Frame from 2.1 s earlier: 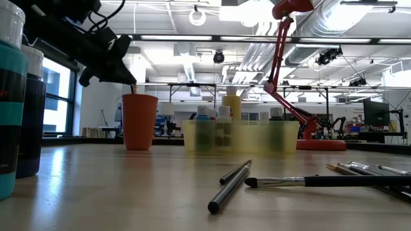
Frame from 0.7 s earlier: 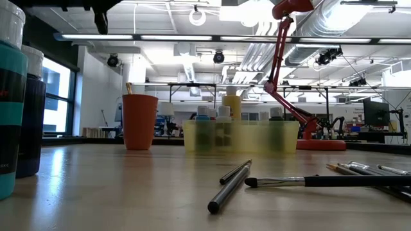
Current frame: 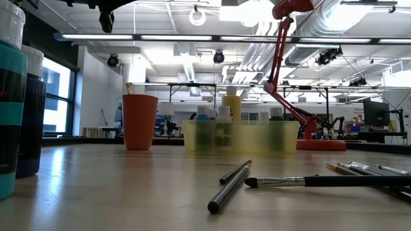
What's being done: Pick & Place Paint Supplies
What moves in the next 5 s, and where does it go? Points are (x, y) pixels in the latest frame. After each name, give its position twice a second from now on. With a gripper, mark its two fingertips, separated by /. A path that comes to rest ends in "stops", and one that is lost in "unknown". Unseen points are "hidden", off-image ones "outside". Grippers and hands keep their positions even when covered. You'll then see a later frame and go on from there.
black-handled paintbrush: (334, 182) (334, 182) (334, 182) (334, 182) (334, 182) (335, 181) (339, 163) (342, 92) hidden hidden hidden
robot's left gripper: outside outside (142, 2)/(142, 2) (142, 2)/(142, 2) (142, 3)/(142, 3) (142, 3)/(142, 3) (142, 3)/(142, 3) (142, 1)/(142, 1) (143, 1)/(143, 1) outside outside
robot's right gripper: outside outside (373, 67)/(357, 80) (345, 134)/(336, 137) (368, 190)/(355, 188) (366, 209)/(363, 208) (367, 171)/(366, 171) (325, 71)/(325, 71) outside outside outside

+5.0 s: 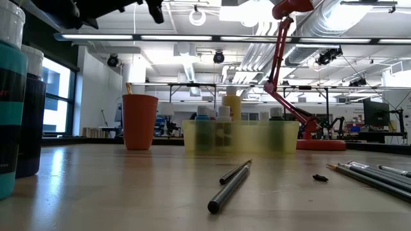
black-handled paintbrush: hidden hidden hidden hidden hidden hidden hidden (153, 35) (148, 61) (139, 90) (138, 105)
robot's left gripper: outside outside outside outside outside outside outside (165, 11)/(165, 11) (150, 65)/(151, 64) (145, 83)/(146, 83) (147, 96)/(147, 96)

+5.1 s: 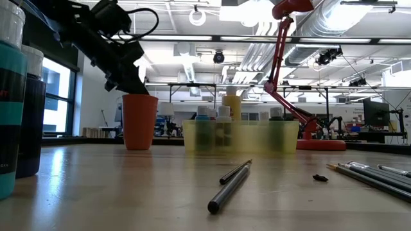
robot's left gripper: (148, 97)/(149, 97) (150, 96)/(154, 93) (177, 21)/(176, 11) outside outside outside outside outside outside outside outside
robot's right gripper: outside outside outside outside outside outside outside outside/(327, 10) (348, 47)/(363, 55) (385, 97)/(406, 98) (373, 119)/(398, 121)

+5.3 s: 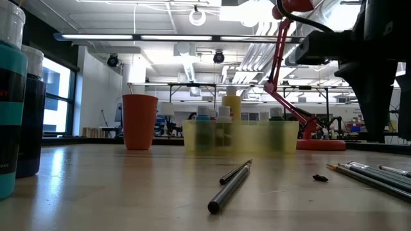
dark paintbrush with silver ferrule: (399, 171) (399, 171) (399, 171) (399, 171) (400, 171) (400, 171) (383, 131) (329, 64) hidden (198, 2) (194, 2)
robot's right gripper: (375, 138)/(402, 140) (371, 154)/(396, 156) (374, 165)/(384, 166) (377, 168)/(387, 168) (377, 179)/(388, 181) (384, 181)/(384, 181) (385, 147)/(385, 147) (324, 68)/(325, 68) outside outside outside

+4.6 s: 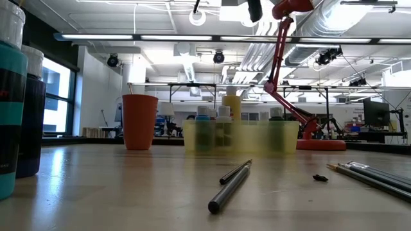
dark paintbrush with silver ferrule: (198, 2) (193, 2) (188, 2) (185, 2) (186, 2) (186, 3) (187, 3) (187, 3) (173, 5) (154, 7) (145, 42)
robot's left gripper: outside outside outside outside outside outside outside outside outside outside (151, 28)/(151, 28)

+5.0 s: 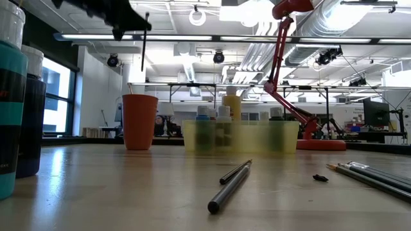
dark paintbrush with silver ferrule: (145, 42) (139, 83) (136, 102) (140, 115) (143, 120) stops
robot's left gripper: (151, 28)/(151, 28) (146, 71)/(146, 71) (141, 86)/(142, 85) (147, 71)/(149, 67) outside outside outside outside stops
robot's right gripper: outside outside outside outside outside outside (304, 41)/(318, 49) (351, 112)/(371, 115) (340, 135)/(354, 136) (347, 156)/(358, 158) (344, 166)/(355, 168)

